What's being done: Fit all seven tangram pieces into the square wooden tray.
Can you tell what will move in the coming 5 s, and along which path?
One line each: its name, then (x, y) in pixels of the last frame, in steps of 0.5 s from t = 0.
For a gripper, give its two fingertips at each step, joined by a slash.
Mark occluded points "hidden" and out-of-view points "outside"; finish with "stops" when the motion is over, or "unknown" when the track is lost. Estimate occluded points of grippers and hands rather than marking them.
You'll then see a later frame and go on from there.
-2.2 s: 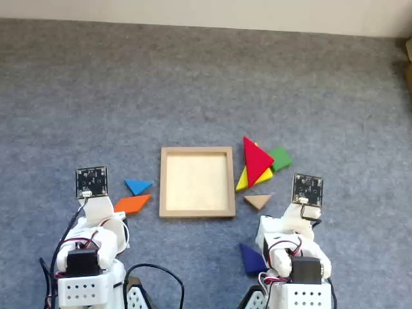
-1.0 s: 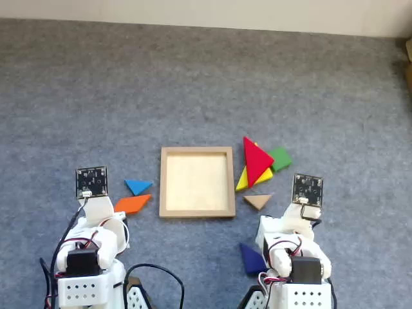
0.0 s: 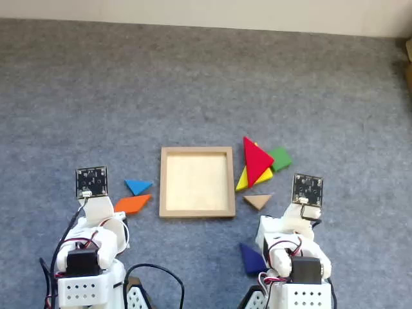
large red triangle: (256, 162) (256, 162) (256, 162) (256, 162) (256, 162) (256, 162) (258, 162) (260, 165) (262, 167) stops
right gripper: (281, 232)/(285, 232) (295, 208)/(299, 209) (285, 167)/(290, 167) (260, 150)/(272, 149) (244, 160)/(271, 157) (246, 163)/(275, 160) (250, 162)/(277, 160) (251, 161)/(277, 160) (253, 161)/(278, 159) (250, 168)/(277, 166) (249, 168)/(276, 166)

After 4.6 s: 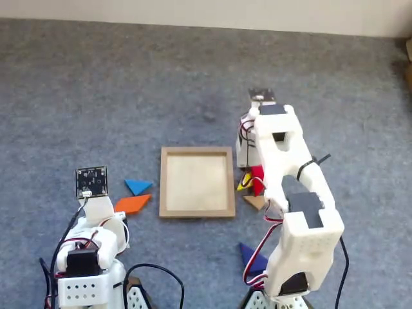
large red triangle: (261, 168) (261, 169) (260, 168) (259, 167) (225, 171) (201, 175) (194, 179) (188, 181) (182, 182) (178, 183) (178, 183)
right gripper: (250, 168)/(277, 166) (249, 168)/(276, 166) (249, 167)/(276, 165) (250, 167)/(275, 165) (215, 172)/(240, 168) (192, 176)/(216, 172) (186, 181)/(209, 175) (182, 185)/(205, 178) (181, 188)/(204, 181) (185, 190)/(209, 183) (208, 185)/(234, 181)

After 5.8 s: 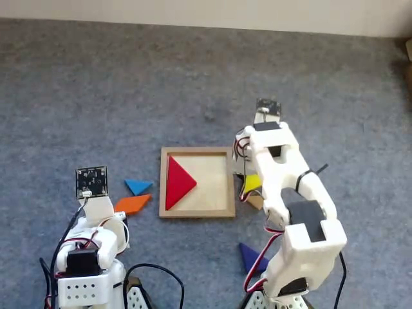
large yellow triangle: (259, 173) (260, 173) (259, 173) (258, 171) (256, 162) (254, 153) (242, 160) (223, 176) (204, 193) (197, 200) (198, 200)
right gripper: (245, 178)/(274, 178) (247, 176)/(273, 177) (248, 175)/(273, 177) (248, 173)/(272, 174) (246, 165)/(271, 164) (245, 158)/(269, 153) (236, 166)/(255, 157) (221, 185)/(231, 169) (206, 204)/(208, 181) (201, 210)/(205, 186) (203, 209)/(213, 187)

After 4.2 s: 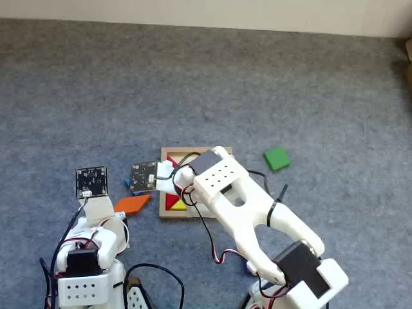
green square: (277, 158) (277, 158) (277, 158) (277, 158) (277, 158) (277, 158) (277, 158) (275, 157) (251, 151) (214, 167) (212, 170)
right gripper: (200, 211)/(199, 186) (202, 209)/(209, 187) (202, 209)/(212, 187) (207, 202)/(221, 183) (229, 185)/(248, 173) (258, 164)/(282, 160) (266, 159)/(290, 155) (266, 157)/(287, 151) (241, 150)/(261, 142) (205, 165)/(223, 155) (203, 170)/(222, 159)

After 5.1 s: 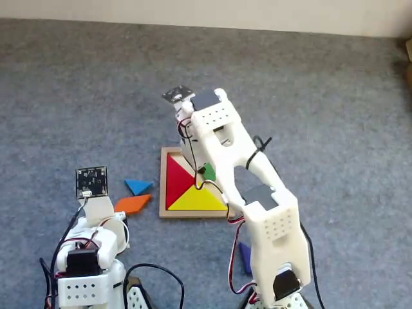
small tan triangle: hidden hidden hidden (258, 201) (258, 201) (258, 201) hidden hidden (250, 201) (242, 201) (242, 201)
right gripper: (203, 171)/(221, 160) (214, 172)/(233, 161) (202, 182)/(220, 169) (207, 179)/(225, 166) (237, 185)/(256, 177) (243, 196)/(265, 198) (245, 199)/(266, 208) (247, 199)/(265, 207) (249, 194)/(264, 203) (248, 183)/(265, 193) (242, 181)/(261, 190)

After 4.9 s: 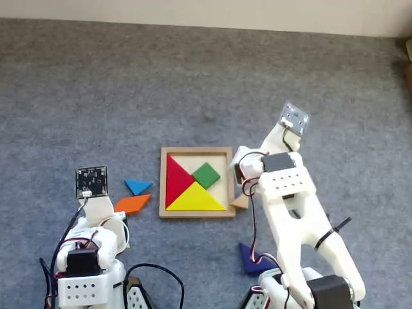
small tan triangle: (242, 201) (242, 201) (241, 201) (240, 201) (238, 198) hidden hidden (221, 189) stops
right gripper: (245, 178)/(263, 187) (233, 194)/(252, 201) (233, 197)/(251, 203) (233, 199)/(249, 205) (232, 196)/(246, 202) (225, 190)/(239, 194) (214, 183)/(229, 187) (205, 179)/(222, 182) (219, 180)/(235, 183) (221, 192)/(236, 193) (216, 188)/(232, 189)

